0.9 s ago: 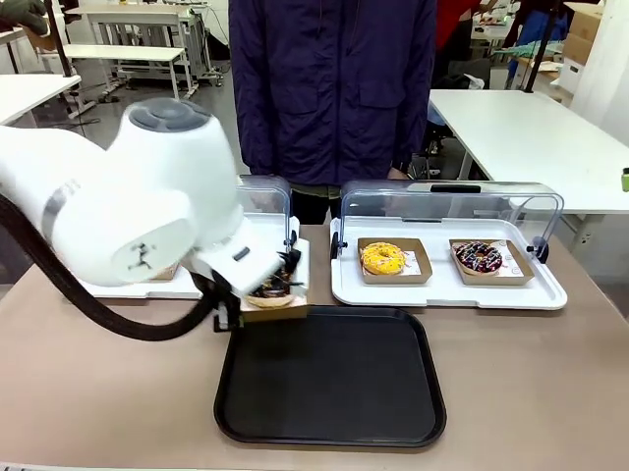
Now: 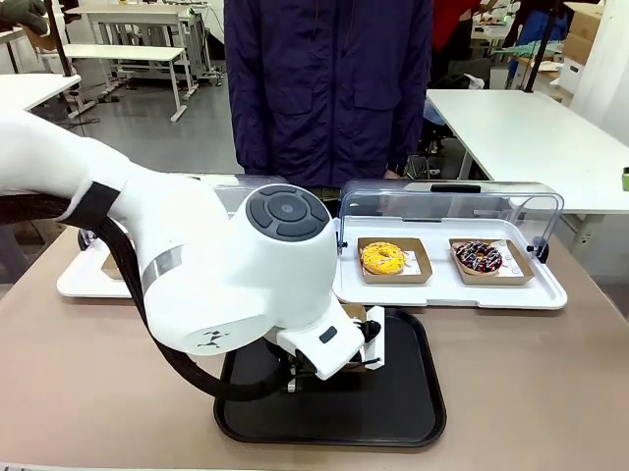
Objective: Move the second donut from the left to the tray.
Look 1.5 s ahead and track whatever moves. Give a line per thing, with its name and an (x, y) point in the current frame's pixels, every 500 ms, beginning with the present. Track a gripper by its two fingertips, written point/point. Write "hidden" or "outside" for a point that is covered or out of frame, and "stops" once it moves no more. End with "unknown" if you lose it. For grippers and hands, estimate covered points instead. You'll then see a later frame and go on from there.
chocolate donut in cardboard box: (329, 339) (332, 357) (336, 359) (339, 360)
robot's left gripper: (297, 371)/(297, 370) (298, 391)/(299, 389) (302, 414)/(306, 371) (304, 394)/(305, 347)

